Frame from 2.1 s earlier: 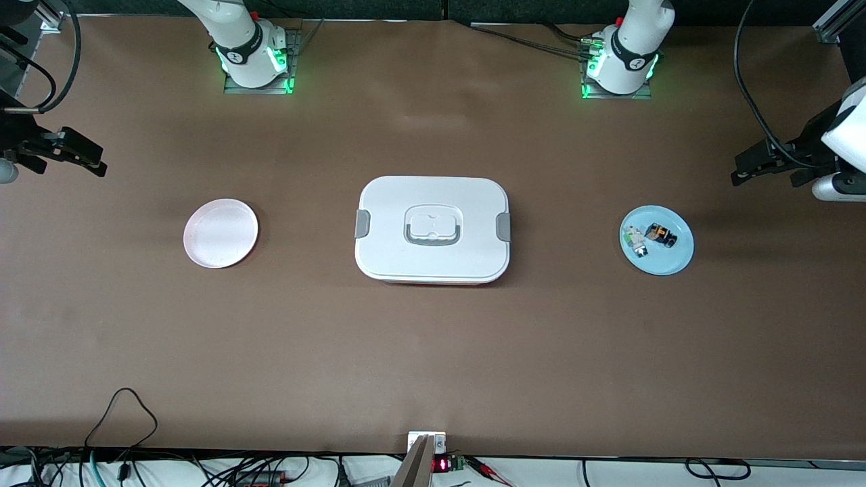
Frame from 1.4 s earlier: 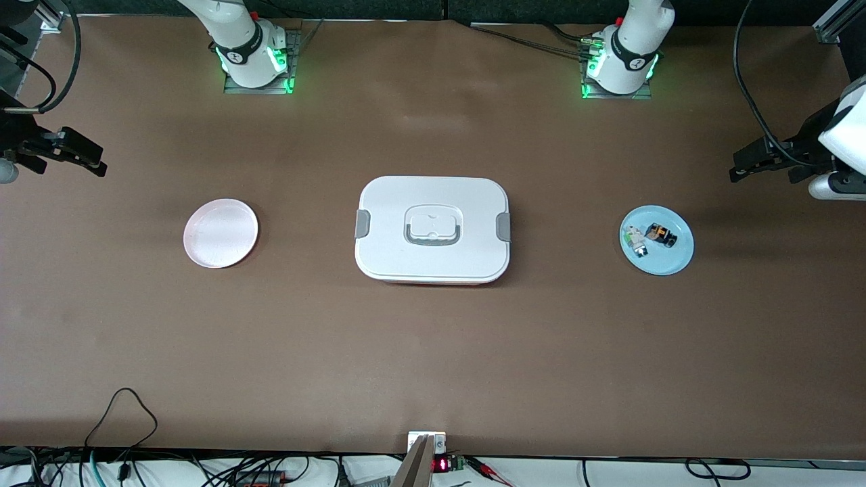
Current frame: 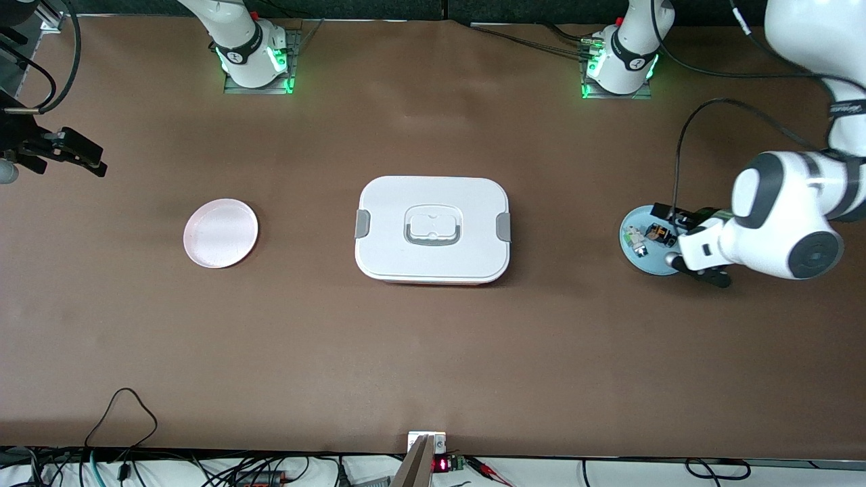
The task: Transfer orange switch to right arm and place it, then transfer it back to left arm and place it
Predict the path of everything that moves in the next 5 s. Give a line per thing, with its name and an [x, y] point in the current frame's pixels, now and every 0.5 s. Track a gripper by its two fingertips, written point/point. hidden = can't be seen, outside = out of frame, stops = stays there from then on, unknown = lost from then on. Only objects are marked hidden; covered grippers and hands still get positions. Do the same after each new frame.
robot's left gripper: [654, 211]/[689, 225] [648, 220]/[677, 241] [645, 219]/[673, 239] [647, 222]/[674, 242] [648, 225]/[676, 241] [677, 235]/[711, 246] [686, 252]/[723, 245] [655, 259]/[683, 239] [650, 254]/[678, 234] [654, 251]/[681, 231] [649, 245]/[676, 225]

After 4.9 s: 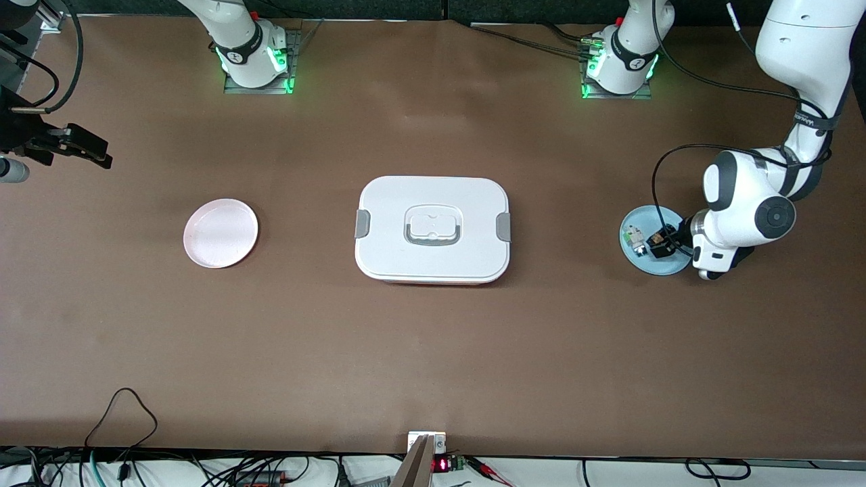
orange and black switch: [660, 238] [658, 241] [647, 230] [637, 218] [607, 201] [508, 182] [409, 184] [367, 190] [355, 191] stops
robot's left gripper: [652, 248]/[679, 228] [647, 244]/[671, 226] [649, 243]/[670, 229] [658, 225]/[685, 220] [596, 198]/[622, 189] [491, 175]/[510, 150] [400, 197]/[407, 160] [346, 197]/[352, 161] [348, 202]/[353, 165] [343, 200]/[346, 159] [343, 200]/[347, 160]
robot's right gripper: [53, 161]/[107, 164] [53, 160]/[107, 163] [55, 158]/[108, 161] [71, 159]/[123, 160] [130, 162]/[175, 154] [190, 173]/[219, 161] [237, 184]/[254, 171] [282, 192]/[287, 169] [306, 205]/[300, 173] [327, 209]/[312, 175] [347, 202]/[329, 166]

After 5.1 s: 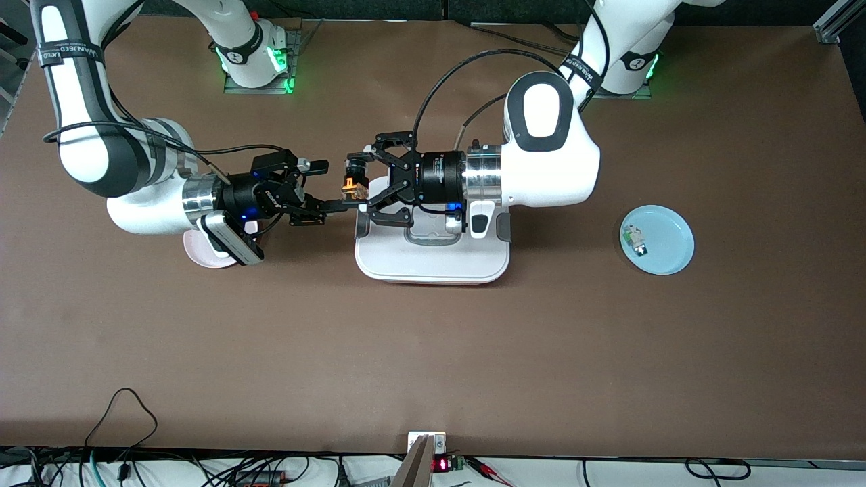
orange and black switch: [352, 189] [352, 190] [353, 193] [353, 193] [353, 194] [352, 196] [351, 197] [329, 213] [280, 228] [238, 236] [197, 242]
robot's left gripper: [343, 201]/[347, 160] [344, 201]/[347, 161] [344, 202]/[347, 161] [344, 203]/[348, 162] [344, 203]/[348, 162] [351, 211]/[355, 158] [351, 212]/[356, 158] [371, 220]/[379, 169] [457, 202]/[487, 172] [505, 183]/[550, 170] [565, 193]/[614, 191]
robot's right gripper: [347, 202]/[328, 166] [363, 202]/[345, 166] [369, 199]/[358, 175] [369, 195]/[361, 176] [369, 195]/[361, 176] [370, 195]/[362, 176] [368, 197]/[361, 178] [341, 218]/[340, 199] [287, 235]/[292, 217] [201, 243]/[209, 224] [185, 254]/[186, 235]

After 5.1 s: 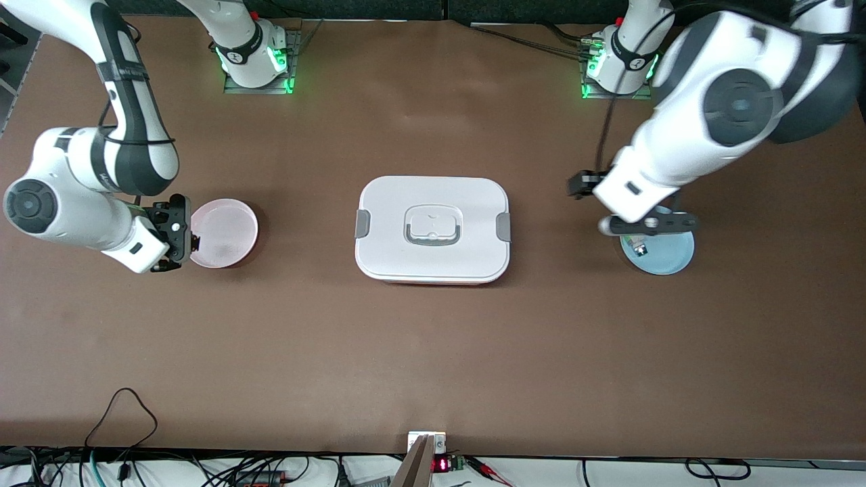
orange and black switch: [191, 243] [214, 237] [219, 234] stops
robot's left gripper: [578, 194]/[627, 192] [615, 179]/[666, 178] [628, 157]/[682, 155] [717, 183]/[770, 179] [714, 183]/[768, 178] [715, 183]/[768, 176] [717, 182]/[770, 174] [716, 172]/[769, 165] [718, 179]/[770, 172] [725, 182]/[777, 176] [724, 182]/[776, 176]
robot's right gripper: [187, 253]/[187, 235] [214, 248]/[214, 233] [226, 240]/[226, 225] [221, 248]/[221, 219] [212, 257]/[222, 220] [202, 255]/[225, 215] [191, 243]/[227, 215] stops

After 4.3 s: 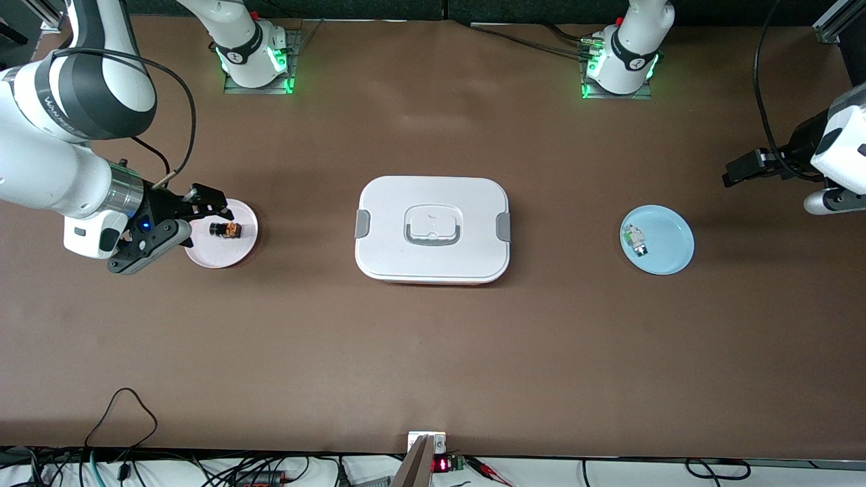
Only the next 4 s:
robot's right gripper: [191, 242]/[228, 217] [188, 240]/[226, 217] [188, 240]/[226, 217] [175, 233]/[217, 216] [110, 217]/[162, 217] [102, 221]/[154, 224] [58, 225]/[112, 228] [41, 199]/[97, 203] [39, 202]/[94, 205]

